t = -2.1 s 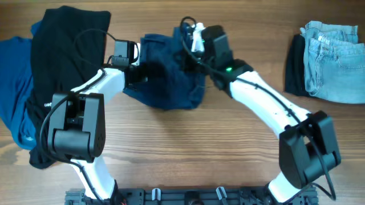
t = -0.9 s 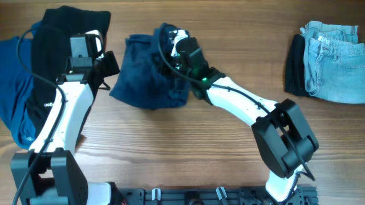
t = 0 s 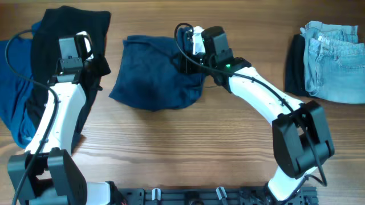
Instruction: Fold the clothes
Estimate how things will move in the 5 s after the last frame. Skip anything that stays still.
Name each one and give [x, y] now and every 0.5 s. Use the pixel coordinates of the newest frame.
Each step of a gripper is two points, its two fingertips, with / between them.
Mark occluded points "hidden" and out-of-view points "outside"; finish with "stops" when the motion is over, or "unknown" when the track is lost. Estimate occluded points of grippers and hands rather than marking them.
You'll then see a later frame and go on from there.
navy blue shorts: [160, 72] [142, 73] [135, 76] [161, 76] [179, 79] [187, 80] [177, 82] [161, 84] [161, 84] [162, 83] [160, 86]
robot's left gripper: [93, 64]/[103, 61] [96, 64]/[101, 62] [97, 68]/[102, 66] [102, 70]/[102, 70] [130, 82]/[130, 82] [145, 84]/[145, 84] stops
robot's right gripper: [172, 60]/[183, 58] [137, 65]/[137, 65] [145, 63]/[145, 63] [212, 56]/[212, 56] [240, 59]/[240, 59] [240, 60]/[240, 60] [203, 62]/[204, 62] [147, 68]/[147, 68] [132, 74]/[155, 68] [170, 57]/[195, 56] [174, 61]/[174, 61]

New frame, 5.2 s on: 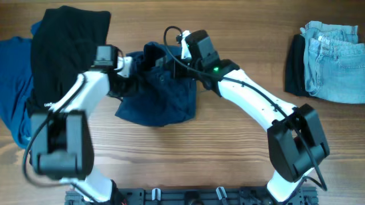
navy blue shorts: [160, 87] [155, 92] [151, 97] [148, 100] [148, 100] [148, 100] [147, 102] [144, 105] [142, 107] stops
robot's left gripper: [135, 89]/[135, 89] [113, 74]/[113, 74] [113, 74]/[113, 74] [133, 87]/[133, 87] [128, 91]/[143, 88] [120, 92]/[132, 83] [138, 95]/[138, 95] [129, 103]/[129, 103] [128, 103]/[128, 103] [128, 104]/[128, 103] [110, 119]/[130, 107]
robot's right gripper: [167, 66]/[167, 66] [146, 84]/[147, 84] [149, 78]/[174, 71] [179, 69]/[199, 66] [177, 73]/[197, 69] [177, 72]/[197, 69] [178, 74]/[198, 70] [177, 98]/[188, 84] [162, 91]/[162, 91] [161, 98]/[161, 98] [162, 98]/[162, 98]

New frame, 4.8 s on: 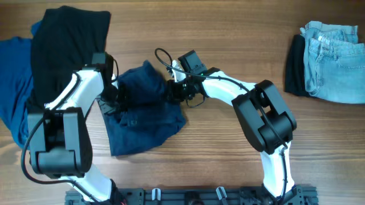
navy blue shorts: [143, 110] [141, 109] [140, 108] [140, 108] [146, 103] [180, 77] [186, 72] [185, 74] [182, 81] [187, 80] [192, 68]
robot's left gripper: [126, 109]/[127, 108] [98, 94]/[121, 80] [88, 79]/[114, 64] [88, 79]/[114, 65] [88, 79]/[114, 65] [89, 79]/[114, 66] [91, 76]/[115, 63] [88, 76]/[113, 63] stops
robot's right gripper: [162, 98]/[162, 98] [165, 95]/[165, 95] [176, 84]/[188, 83] [160, 93]/[175, 87] [164, 91]/[164, 91] [213, 67]/[216, 68] [199, 58]/[210, 57] [172, 80]/[181, 78] [162, 97]/[175, 97] [202, 73]/[222, 79] [217, 98]/[218, 99]

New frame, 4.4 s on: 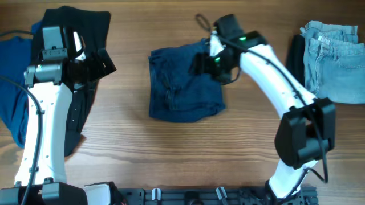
navy blue shorts: [186, 82] [191, 70] [195, 59] [197, 54] [197, 54] [197, 54] [211, 56] [228, 59] [269, 40] [313, 48] [323, 50]
robot's right gripper: [191, 72]/[211, 78] [215, 97]/[222, 99] [226, 61]/[227, 61] [240, 45]/[266, 43] [207, 78]/[224, 97] [198, 68]/[208, 90] [215, 64]/[219, 67] [249, 63]/[250, 63] [283, 35]/[284, 35] [324, 39]/[325, 39] [364, 39]/[364, 40]

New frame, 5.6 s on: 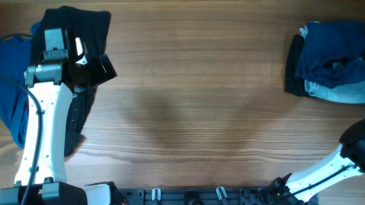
navy blue shorts: [336, 54] [336, 62] stops
robot's left gripper: [87, 83]/[114, 70] [87, 83]/[113, 70] [86, 77]/[113, 64] [86, 74]/[112, 62] stops
robot's right gripper: [364, 53]/outside outside [349, 14]/outside [344, 15]/outside [321, 33]/[343, 45] outside [246, 29]/[268, 38] [261, 16]/[250, 54] [305, 133]/[295, 167] [329, 92]/[333, 110] [271, 96]/[302, 98]

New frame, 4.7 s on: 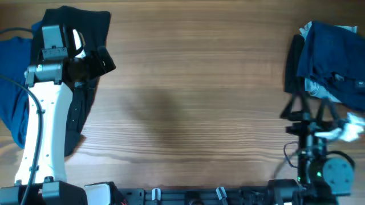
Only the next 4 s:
robot's left gripper: [85, 73]/[112, 60] [85, 73]/[112, 60] [85, 73]/[112, 60] [86, 73]/[112, 60] [83, 44]/[111, 34] [92, 84]/[117, 79] [100, 106]/[122, 102] [98, 111]/[122, 107] [98, 111]/[123, 108]
robot's right gripper: [296, 87]/[322, 95] [261, 103]/[291, 102] [254, 107]/[285, 102] stops

